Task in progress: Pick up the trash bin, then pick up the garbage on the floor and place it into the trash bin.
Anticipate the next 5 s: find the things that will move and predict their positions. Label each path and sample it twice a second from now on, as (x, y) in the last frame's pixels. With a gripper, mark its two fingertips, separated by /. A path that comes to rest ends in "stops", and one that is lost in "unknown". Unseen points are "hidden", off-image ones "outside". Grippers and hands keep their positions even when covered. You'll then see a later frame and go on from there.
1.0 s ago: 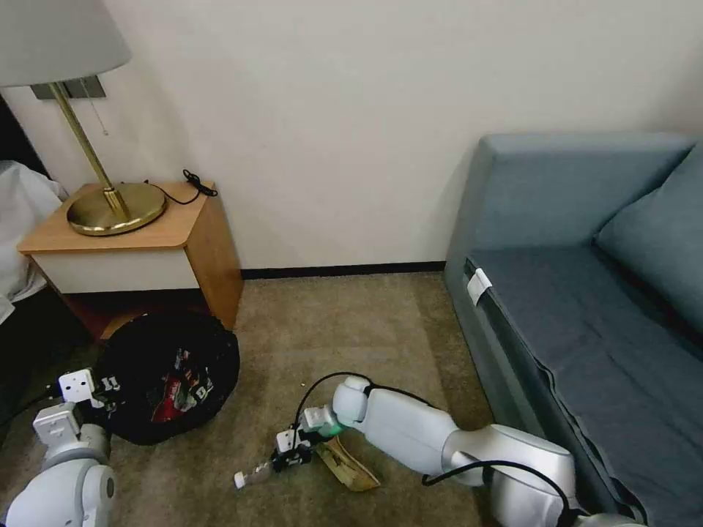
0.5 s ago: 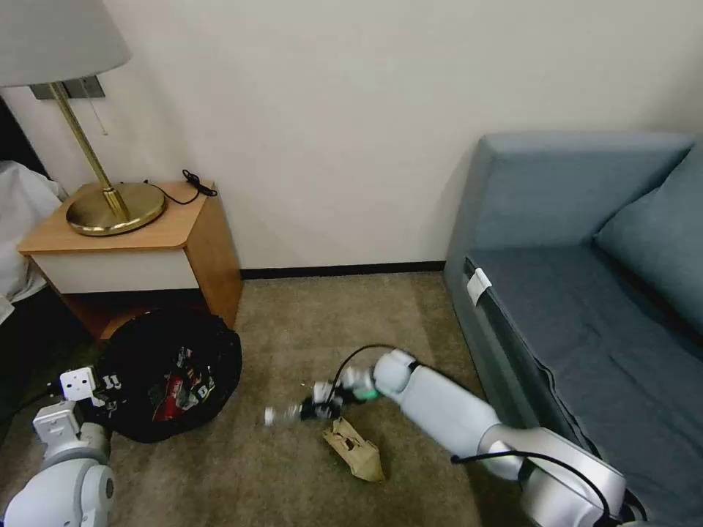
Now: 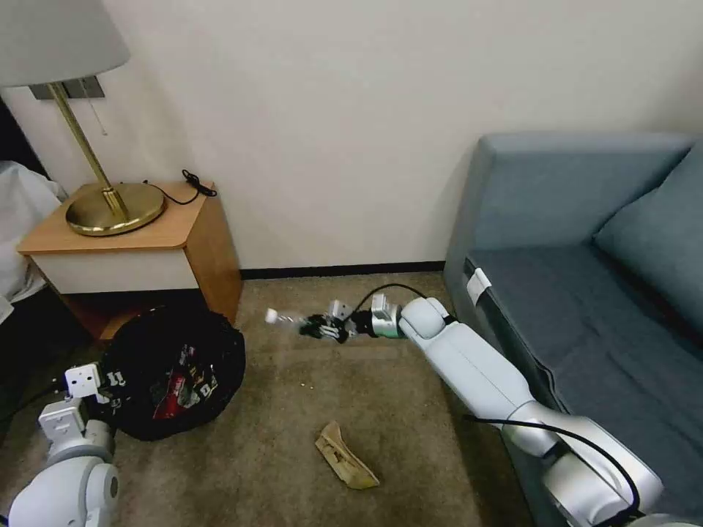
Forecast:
clear plastic bottle with green label: (311, 326) (219, 325) (170, 328) (191, 366) (183, 388) stops
robot's left gripper: (109, 364)/(112, 363) (113, 361)/(115, 361) (122, 357)/(125, 356) (122, 359)/(125, 359) (117, 360)/(120, 360) stops
robot's right gripper: (308, 324)/(307, 328) (231, 320)/(229, 326) (177, 325)/(173, 330) (199, 331)/(184, 352) (231, 325)/(209, 364) (320, 379)/(309, 420) (335, 413)/(327, 456) (345, 422)/(339, 464) (339, 423)/(334, 463) (336, 432)/(333, 457) (334, 436)/(334, 439)

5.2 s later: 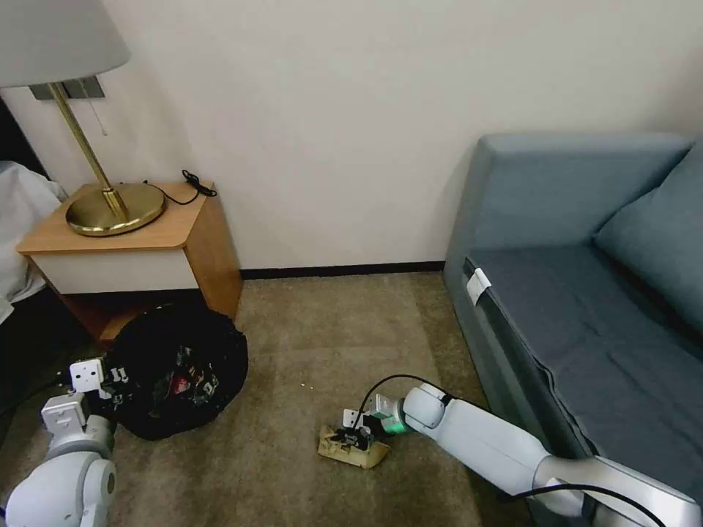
trash bin with black liner: (177, 372) (175, 372) (179, 371) (194, 367) (196, 365) (194, 366) (185, 367) (164, 386) (167, 405) stops
clear plastic bottle with green label: (182, 385) (179, 385) (185, 384) (202, 381) (204, 379) (202, 380) hidden hidden hidden hidden hidden
crumpled brown paper bag: (353, 447) (349, 431) (312, 334) (233, 330) (213, 334) (205, 341) (193, 371) (188, 391) (190, 400) stops
robot's left gripper: (114, 360)/(116, 359) (111, 359)/(114, 359) (114, 358)/(117, 358) (132, 356)/(135, 356) (132, 354)/(135, 354) (131, 354)/(134, 353) (122, 357)/(124, 357) (103, 395)/(105, 394) (106, 423)/(116, 414) (27, 434)/(74, 407) (64, 340)/(131, 334)
robot's right gripper: (335, 438)/(335, 438) (334, 420)/(334, 420) (306, 325)/(306, 325) (236, 312)/(236, 312) (201, 319)/(200, 320) (205, 316)/(190, 338) (264, 283)/(239, 319) (343, 267)/(318, 294) (348, 268)/(322, 293) (360, 263)/(330, 285) (389, 282)/(354, 288)

